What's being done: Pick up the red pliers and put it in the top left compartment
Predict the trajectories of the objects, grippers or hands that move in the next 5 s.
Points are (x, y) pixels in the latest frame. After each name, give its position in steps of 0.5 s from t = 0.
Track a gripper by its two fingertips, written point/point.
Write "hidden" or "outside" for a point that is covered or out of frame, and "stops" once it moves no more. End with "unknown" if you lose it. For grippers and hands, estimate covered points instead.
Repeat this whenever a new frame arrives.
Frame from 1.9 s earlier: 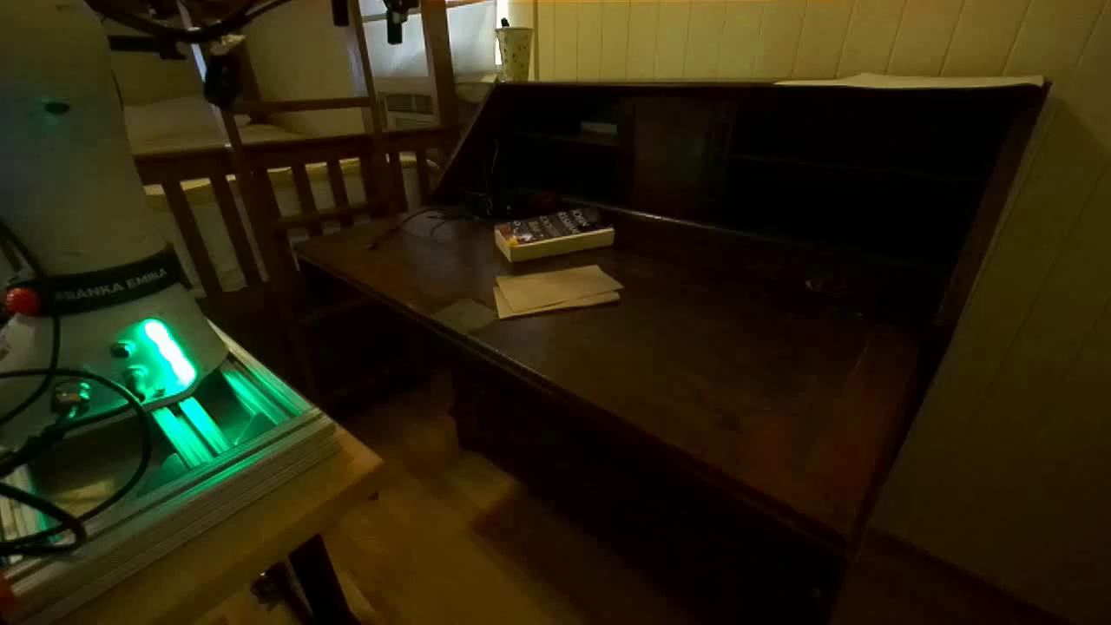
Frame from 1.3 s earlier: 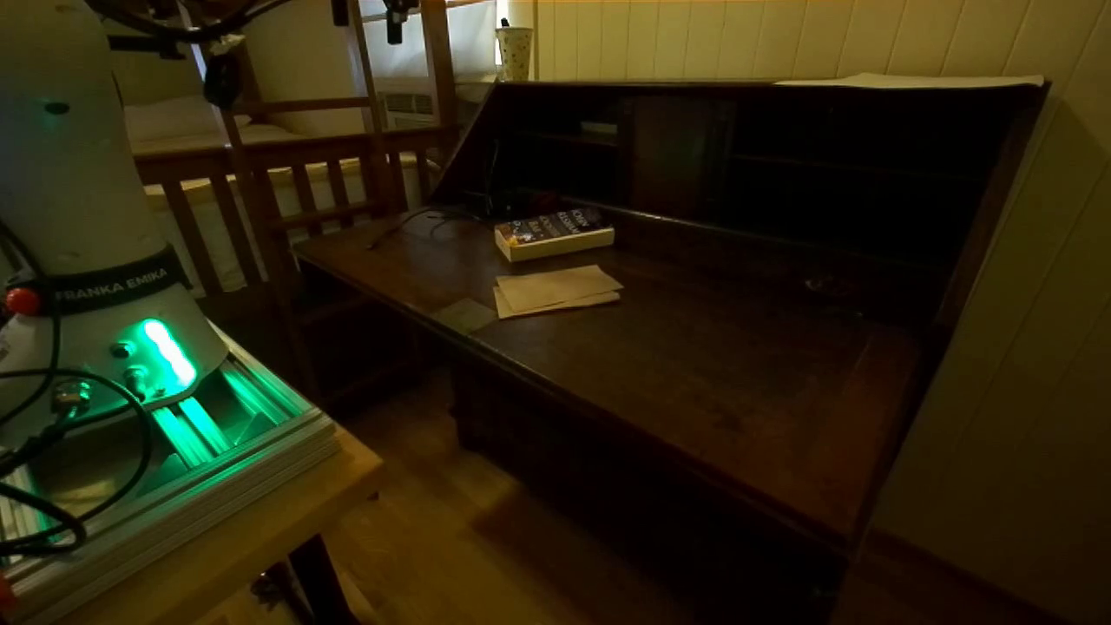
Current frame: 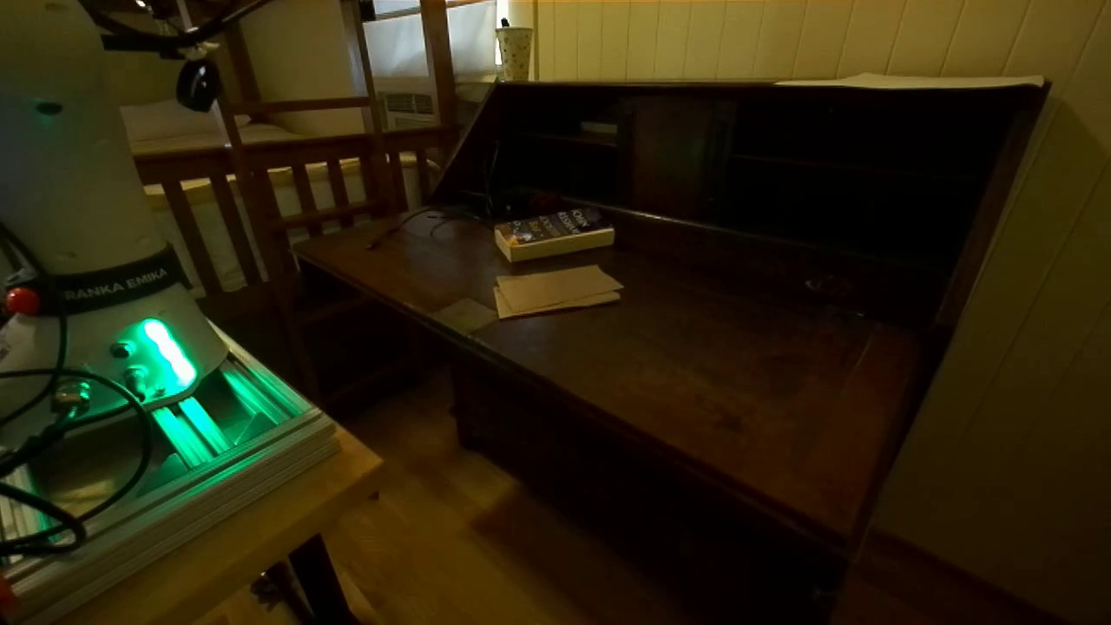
gripper: (314, 2)/(368, 21) (339, 4)/(388, 26) (380, 5)/(420, 24) (431, 66)/(468, 72) (471, 116)/(508, 103) (478, 129)/(514, 117) (490, 164)/(525, 152) (494, 191)/(529, 179) (492, 197)/(526, 187) (497, 207)/(530, 196) (502, 208)/(533, 198)

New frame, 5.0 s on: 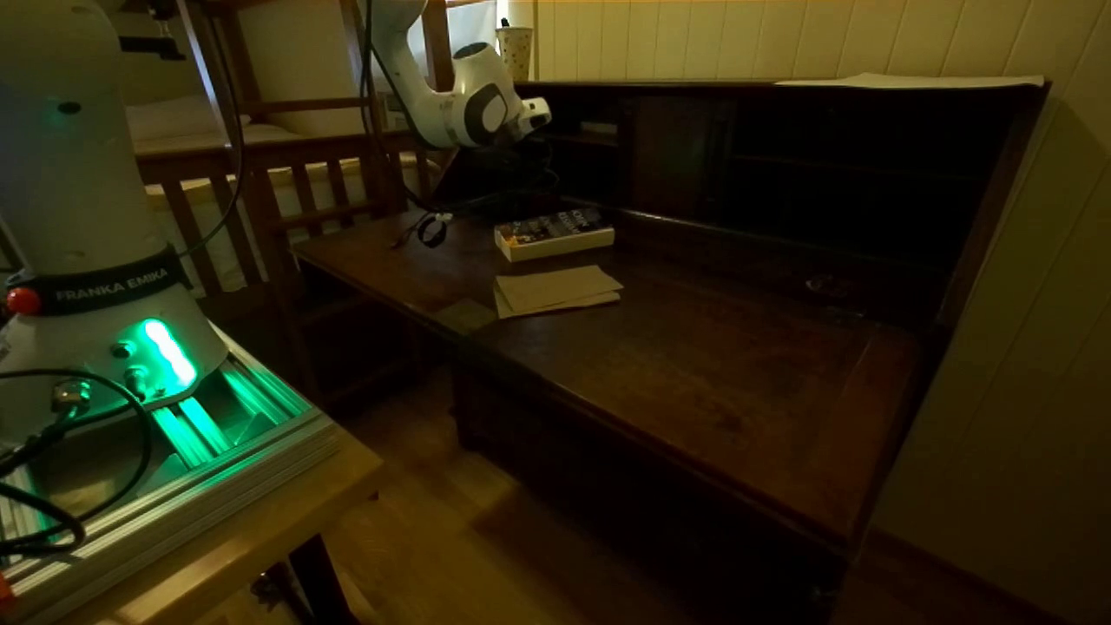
red pliers: (519, 203) (519, 203) (519, 203) (513, 197) (502, 179) (506, 145) (515, 127) (521, 130) (526, 133) (536, 128) hidden
gripper: (502, 208)/(533, 198) (510, 207)/(527, 201) (515, 205)/(525, 201) (508, 199)/(517, 195) (496, 180)/(505, 177) (501, 147)/(510, 143) (511, 129)/(520, 125) (518, 131)/(526, 128) (523, 135)/(531, 131) (533, 130)/(542, 127) (535, 132)/(544, 128)

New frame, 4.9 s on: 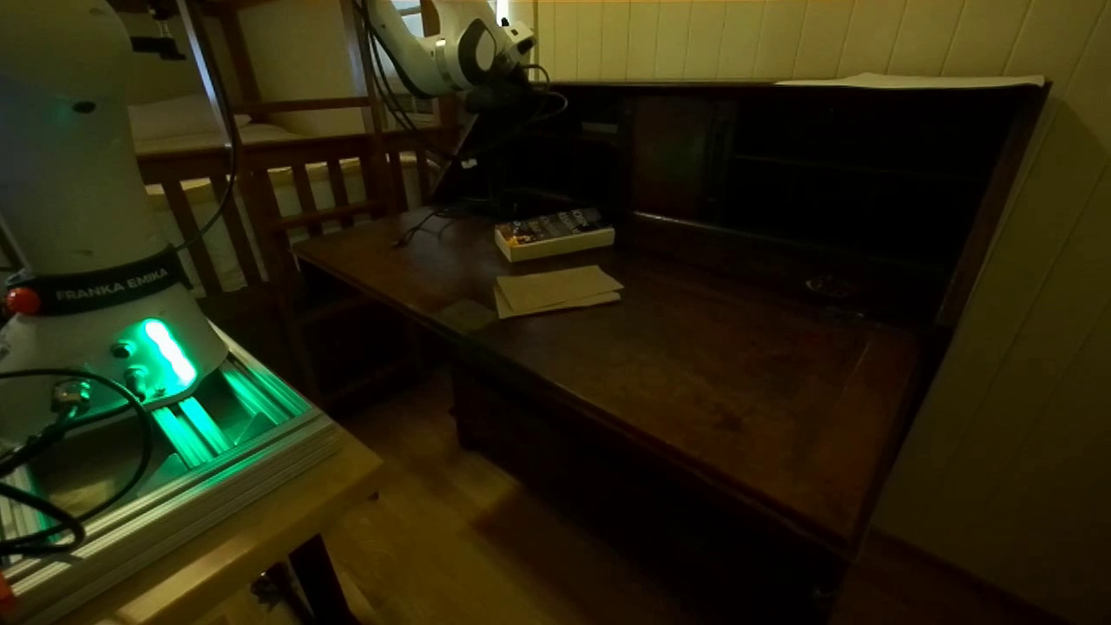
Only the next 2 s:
gripper: (535, 132)/(543, 128) (536, 134)/(548, 128) (532, 133)/(556, 125) (525, 123)/(557, 113) (516, 104)/(550, 92)

